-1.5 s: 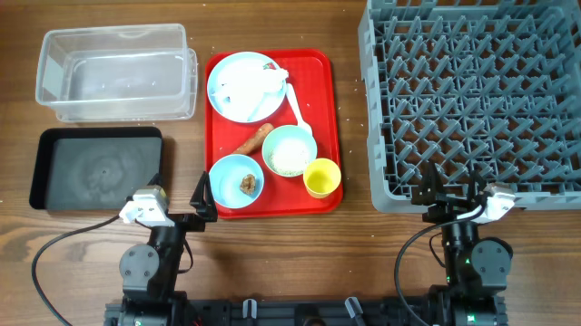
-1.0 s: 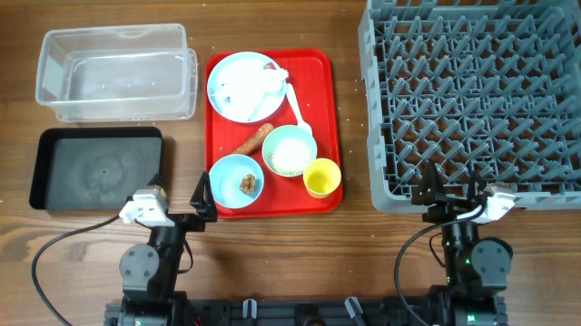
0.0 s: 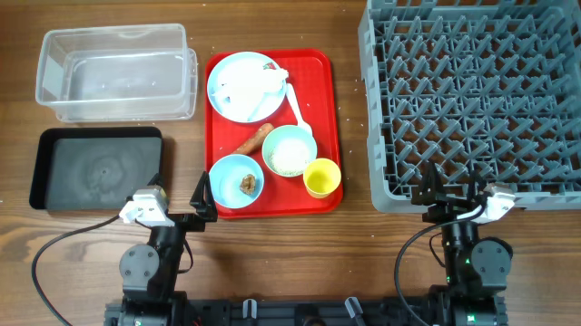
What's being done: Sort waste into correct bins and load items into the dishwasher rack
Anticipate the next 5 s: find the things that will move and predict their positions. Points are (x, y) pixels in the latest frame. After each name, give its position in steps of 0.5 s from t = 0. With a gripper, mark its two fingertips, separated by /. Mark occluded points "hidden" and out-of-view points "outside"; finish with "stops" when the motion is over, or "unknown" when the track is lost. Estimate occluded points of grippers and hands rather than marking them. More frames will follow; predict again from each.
crumpled white napkin: (249, 87) (249, 87) (249, 87) (249, 87) (250, 87) (253, 86) (256, 85) (232, 24) (124, 70) stops
robot's left gripper: (161, 174)/(204, 173) (161, 174)/(204, 173) (159, 161)/(205, 162) (161, 91)/(215, 94) (228, 59)/(268, 61) (235, 86)/(271, 94) (250, 93)/(250, 93) (218, 13)/(218, 13) (99, 38)/(138, 29) (136, 26)/(175, 23) (232, 71)/(264, 86)
robot's right gripper: (431, 163)/(472, 171) (434, 160)/(475, 167) (434, 158)/(493, 151) (430, 132)/(489, 121) (417, 129)/(466, 132) (410, 133)/(456, 138) (409, 132)/(454, 139) (409, 132)/(454, 139) (409, 135)/(454, 141) stops

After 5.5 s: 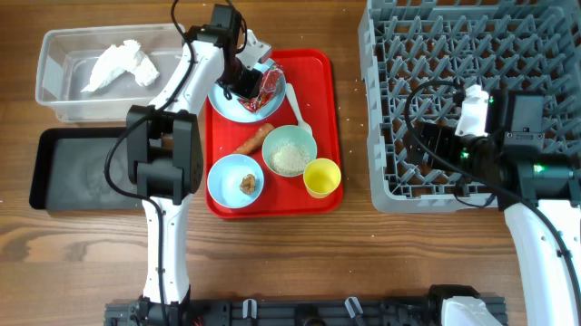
red snack wrapper: (261, 88) (259, 77) (169, 82) (135, 93) stops
light blue bowl: (236, 181) (236, 181) (236, 181) (236, 181) (236, 181) (236, 181) (235, 185) (223, 167) (168, 152) (123, 140) (112, 127)
brown food scrap: (248, 184) (248, 184) (248, 184) (248, 184) (248, 184) hidden hidden hidden (133, 158) (118, 158) (132, 158)
robot's left gripper: (251, 90)/(258, 93) (251, 78)/(251, 78) (131, 43)/(134, 42) (124, 70)/(162, 56) (233, 141)/(269, 142) (258, 183)/(282, 188) (259, 196)/(266, 198) (260, 180)/(260, 180) (188, 138)/(188, 138) (118, 130)/(118, 130) (100, 116)/(100, 116)

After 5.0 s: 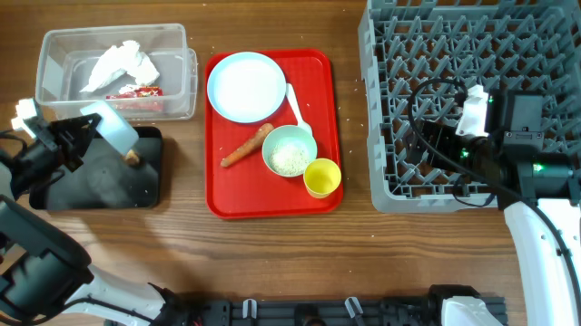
light blue bowl: (112, 127) (220, 143) (227, 182) (230, 183) (232, 184) (232, 184) (231, 188) stops
brown food scrap: (132, 158) (128, 159) (126, 158) (126, 158) (126, 158) (126, 158) (126, 158) (126, 158) (126, 158) (112, 157) (109, 157)
mint green bowl: (290, 150) (290, 150) (290, 150) (290, 150) (290, 150) (281, 149) (276, 147) (248, 133) (165, 135) (133, 168) (129, 177)
white rice: (290, 158) (290, 158) (290, 158) (290, 158) (290, 158) hidden hidden (246, 140) (158, 143) (131, 173) (128, 180)
robot's left gripper: (100, 116)/(100, 116) (243, 147)/(243, 147) (247, 183)/(260, 185) (258, 151)/(285, 164) (278, 159)/(293, 176) (285, 166)/(288, 170) (291, 160)/(291, 161) (278, 114)/(278, 114) (171, 119)/(171, 119) (119, 113)/(119, 113) (137, 124)/(143, 118)

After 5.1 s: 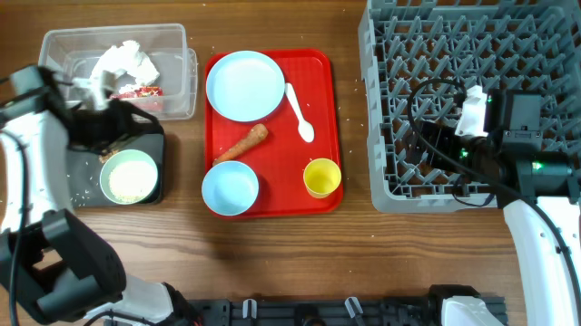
mint green bowl: (129, 177) (131, 177) (132, 178) (132, 176) (124, 153) (100, 142) (105, 125) (104, 125) (106, 127) (160, 130) (231, 134)
white rice: (128, 180) (131, 182) (131, 183) (132, 180) (120, 161) (99, 168) (113, 170) stops
robot's left gripper: (148, 128)/(158, 122) (144, 146)/(162, 138) (147, 162)/(155, 157) (154, 159)/(154, 159) (132, 133)/(132, 133) (89, 125)/(89, 125) (81, 115)/(81, 115) (80, 115)/(80, 115) (82, 116)/(82, 116) (86, 114)/(86, 114) (237, 107)/(237, 107)

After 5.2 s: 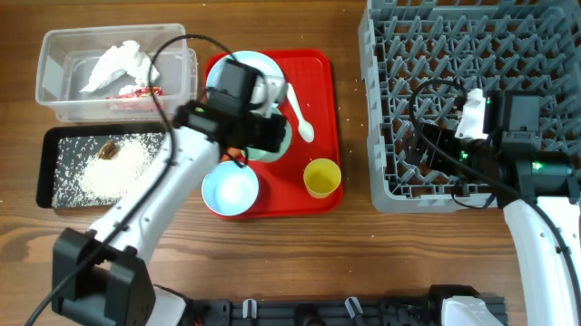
mint green bowl: (264, 136) (287, 147) (277, 153) stops
orange carrot: (242, 145) hidden (241, 145) (241, 144) (232, 145) (190, 157) (147, 168) (114, 179) (117, 187) (119, 193) (118, 193)
robot's left gripper: (283, 132)/(283, 132) (285, 144)/(298, 149) (231, 113)/(261, 127) (225, 132)/(247, 144) (237, 143)/(244, 148) (239, 124)/(243, 125) (140, 120)/(144, 118) (113, 186)/(114, 180) (104, 181)/(104, 173) (196, 117)/(218, 109) (225, 122)/(257, 122)
robot's right gripper: (405, 142)/(449, 154) (405, 141)/(449, 153) (405, 137)/(449, 149) (405, 137)/(449, 149) (402, 138)/(445, 151) (402, 139)/(445, 151) (402, 138)/(445, 151) (402, 139)/(445, 151) (402, 139)/(445, 152) (402, 138)/(445, 150) (381, 125)/(421, 130)

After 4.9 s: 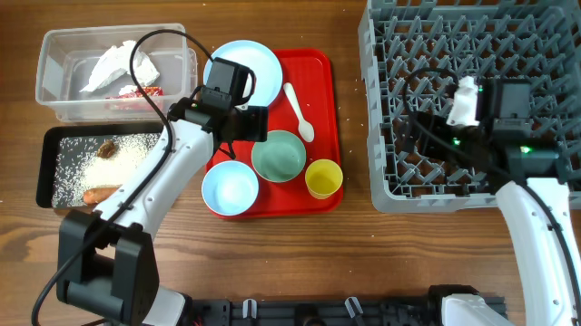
yellow cup: (324, 178) (324, 178) (324, 178) (324, 159) (323, 135) (302, 99) (304, 96) (322, 84) (379, 81) (428, 117) (432, 148)
robot's left gripper: (233, 121)/(264, 123) (259, 128)/(288, 135) (295, 164)/(317, 177) (302, 170)/(306, 173) (308, 124)/(308, 124) (287, 95)/(287, 95) (289, 90)/(289, 90) (288, 89)/(291, 91) (274, 86)/(287, 86) (217, 104)/(258, 97) (210, 104)/(252, 97)
robot's right gripper: (397, 129)/(438, 139) (343, 136)/(379, 139) (387, 132)/(427, 140) (390, 134)/(431, 143) (371, 113)/(409, 117) (329, 103)/(341, 80) (313, 123)/(314, 94) (313, 114)/(316, 92) (383, 82)/(394, 83) (466, 133)/(500, 149) (464, 136)/(500, 152)

